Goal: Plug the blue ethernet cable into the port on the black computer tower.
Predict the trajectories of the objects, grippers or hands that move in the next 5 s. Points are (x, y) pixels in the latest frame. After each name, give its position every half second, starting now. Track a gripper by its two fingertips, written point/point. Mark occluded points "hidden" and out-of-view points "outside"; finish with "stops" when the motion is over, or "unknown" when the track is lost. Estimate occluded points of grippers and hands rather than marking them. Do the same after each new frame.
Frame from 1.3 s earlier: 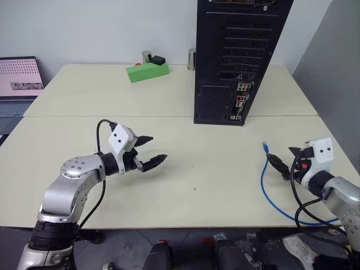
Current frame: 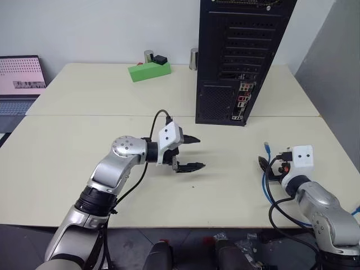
blue ethernet cable: (286, 213) (286, 213) (285, 212) (279, 212) (267, 214) (261, 215) (259, 216) (259, 217) (261, 215) stops
left gripper: (200, 141)/(205, 165) (207, 145)/(211, 170) (209, 146)/(212, 171) (204, 146)/(206, 171) (203, 149)/(203, 173) (203, 159)/(202, 171) (202, 164)/(202, 170) (205, 164)/(204, 169) (205, 161)/(202, 167) (205, 160)/(202, 166) (205, 157)/(202, 166)
right gripper: (259, 156)/(283, 152) (259, 153)/(278, 150) (262, 151)/(271, 149) (239, 153)/(242, 150) (213, 163)/(214, 159) (206, 168)/(208, 164) (206, 173)/(209, 165) (213, 175)/(218, 159) (204, 174)/(210, 161) (201, 169)/(205, 163) (203, 164)/(205, 161)

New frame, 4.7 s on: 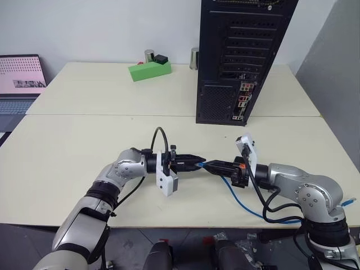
blue ethernet cable: (262, 215) (262, 213) (268, 199) (271, 185) (268, 180) (267, 179) (266, 178) (266, 178) (267, 178) (263, 174) (261, 173)
left gripper: (206, 160)/(202, 166) (204, 155)/(202, 166) (195, 131)/(204, 144) (190, 109)/(207, 123) (195, 109)/(216, 125) stops
right gripper: (202, 166)/(204, 163) (203, 163)/(205, 160) (223, 133)/(226, 131) (240, 106)/(242, 105) (240, 102)/(242, 101) (239, 102)/(242, 101) (239, 101)/(242, 100) (238, 101)/(241, 100) (238, 100)/(241, 99) (235, 99)/(241, 98) (228, 100)/(243, 98)

